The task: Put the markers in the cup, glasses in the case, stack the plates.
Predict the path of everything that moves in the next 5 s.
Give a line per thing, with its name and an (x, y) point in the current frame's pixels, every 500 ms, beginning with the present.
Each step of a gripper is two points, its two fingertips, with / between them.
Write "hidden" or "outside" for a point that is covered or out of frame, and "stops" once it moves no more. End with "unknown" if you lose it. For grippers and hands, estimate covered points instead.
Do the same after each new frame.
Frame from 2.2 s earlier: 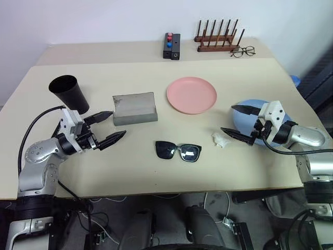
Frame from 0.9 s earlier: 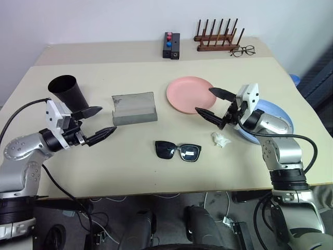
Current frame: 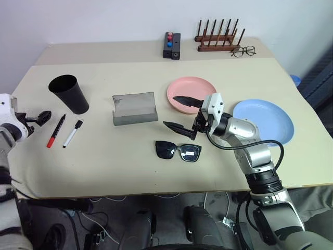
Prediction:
black marker with red cap: (56, 131) (48, 144) (41, 159) (37, 169) (40, 166) (42, 165) (40, 165) (42, 132) (62, 51) (44, 54) (50, 78)
white marker with black cap: (73, 133) (69, 136) (67, 137) (67, 137) (70, 135) (72, 134) (71, 134) (73, 133) (70, 134) (72, 133) (72, 133)
left gripper: (50, 113)/(51, 115) (50, 127)/(52, 129) (47, 145)/(49, 146) (48, 157)/(50, 159) (56, 156)/(58, 158) (58, 154)/(61, 156) (51, 150)/(53, 152) (50, 118)/(52, 120) (58, 37)/(61, 39) (36, 40)/(40, 41) (36, 64)/(47, 65)
right gripper: (173, 97)/(163, 122) (177, 98)/(167, 123) (180, 99)/(170, 123) (181, 102)/(171, 127) (176, 114)/(170, 143) (173, 120)/(170, 152) (174, 120)/(170, 151) (177, 114)/(172, 143) (183, 96)/(173, 123) (186, 91)/(176, 117) (186, 91)/(176, 117)

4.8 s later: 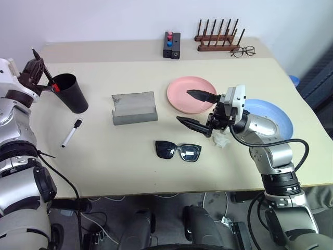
white marker with black cap: (72, 133) (72, 133) (72, 133) (70, 134) (66, 143) (62, 153) (57, 161) (57, 161) (56, 150) (55, 97) (55, 44)
left gripper: (39, 58)/(43, 59) (47, 82)/(56, 83) (64, 112)/(69, 113) (79, 138)/(82, 140) (65, 141)/(74, 144) (51, 143)/(66, 148) (55, 135)/(71, 142) (71, 146)/(76, 149) (67, 140)/(71, 142) (60, 85)/(63, 87) (52, 29)/(56, 31)
right gripper: (186, 91)/(176, 117) (186, 91)/(176, 116) (186, 90)/(176, 116) (185, 90)/(175, 116) (183, 101)/(176, 127) (182, 111)/(177, 139) (179, 117)/(175, 145) (182, 118)/(176, 145) (183, 115)/(176, 141) (185, 104)/(177, 130) (188, 93)/(177, 118)

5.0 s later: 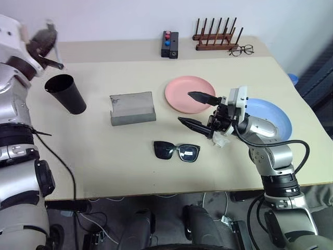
white marker with black cap: (55, 44) (47, 65) hidden hidden hidden hidden hidden hidden hidden hidden hidden
grey glasses case: (133, 109) (132, 109) (132, 109) (133, 107) (134, 106) (135, 106) (128, 126) (130, 130) (132, 129) (135, 129) (135, 129)
left gripper: (52, 29)/(56, 31) (43, 51)/(47, 52) (38, 57)/(59, 59) (68, 75)/(88, 78) (109, 99)/(120, 102) (142, 119)/(145, 122) (135, 130)/(138, 137) (137, 135)/(140, 143) (137, 136)/(140, 146) (138, 138)/(139, 147) (146, 128)/(140, 147)
right gripper: (188, 93)/(177, 118) (191, 90)/(181, 113) (192, 88)/(182, 111) (196, 90)/(185, 113) (202, 92)/(190, 114) (206, 94)/(193, 115) (204, 96)/(192, 117) (204, 96)/(191, 117) (204, 98)/(192, 119) stops

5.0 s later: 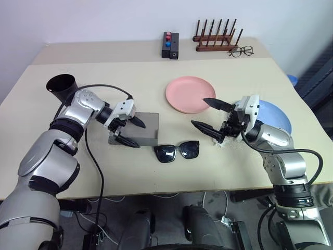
black sunglasses: (177, 151) (174, 151) (177, 151) (178, 151) (179, 150) (180, 150) (180, 150) (180, 150) (178, 147) (172, 133) (154, 127)
left gripper: (146, 128)/(140, 147) (130, 117)/(128, 139) (123, 125)/(125, 149) (124, 126)/(127, 150) (123, 125)/(128, 149) (124, 123)/(129, 148) (124, 124)/(130, 148) (124, 124)/(130, 148) (123, 124)/(130, 147) (120, 119)/(127, 143) (104, 116)/(113, 138)
right gripper: (203, 99)/(191, 121) (178, 128)/(174, 152) (174, 134)/(176, 155) (179, 136)/(181, 152) (184, 138)/(186, 150) (188, 140)/(190, 146) (181, 137)/(184, 148) (177, 136)/(180, 149) (177, 141)/(179, 145) (174, 126)/(174, 130) (156, 120)/(157, 125)

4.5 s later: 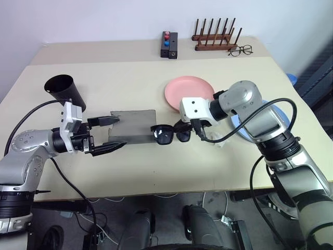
grey glasses case: (133, 127) (131, 128) (130, 129) (129, 130) (129, 130) (128, 131) (127, 135) (127, 140) (127, 140) (127, 140) (130, 139)
black sunglasses: (172, 133) (154, 127) (136, 121) (127, 122) (130, 124) (129, 127) (127, 134) (125, 142) (127, 143) (128, 142) (131, 141)
blue plate: (261, 121) (259, 120) (258, 119) (256, 119) (256, 119) (255, 120) (253, 120) (251, 119) (251, 118) (251, 119) (255, 120)
left gripper: (120, 119)/(127, 143) (104, 116)/(113, 138) (88, 112)/(99, 134) (79, 110)/(93, 131) (80, 110)/(94, 131) (81, 110)/(95, 131) (81, 111)/(95, 131) (81, 111)/(95, 131) (81, 109)/(95, 130) (82, 107)/(97, 127) (91, 90)/(105, 109)
right gripper: (174, 126)/(174, 130) (156, 120)/(157, 125) (139, 114)/(139, 119) (128, 115)/(129, 120) (131, 117)/(131, 121) (129, 120)/(130, 124) (126, 127)/(127, 132) (124, 134)/(125, 139) (127, 115)/(126, 139) (123, 100)/(117, 122) (155, 88)/(148, 102)

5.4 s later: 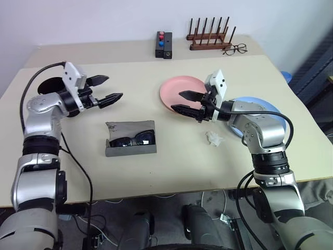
grey glasses case: (131, 139) (132, 138) (132, 138) (132, 142) (132, 145) stops
blue plate: (256, 120) (257, 120) (257, 120) (257, 120) (257, 120) (259, 121) (262, 122) (262, 121) (267, 118) (211, 76) (191, 88)
left gripper: (109, 78)/(123, 94) (126, 95)/(131, 103) (131, 111)/(133, 113) (131, 126)/(133, 128) (133, 139)/(135, 141) (133, 136)/(135, 139) (139, 93)/(141, 104) (138, 100)/(141, 120) (141, 107)/(144, 130) (112, 95)/(124, 113) (105, 94)/(119, 111)
right gripper: (178, 93)/(171, 106) (182, 97)/(172, 116) (180, 98)/(169, 119) (179, 98)/(169, 119) (180, 97)/(169, 119) (184, 97)/(173, 117) (207, 100)/(194, 117) (248, 124)/(236, 138) (253, 130)/(252, 134) (200, 92)/(204, 98) (188, 87)/(181, 102)

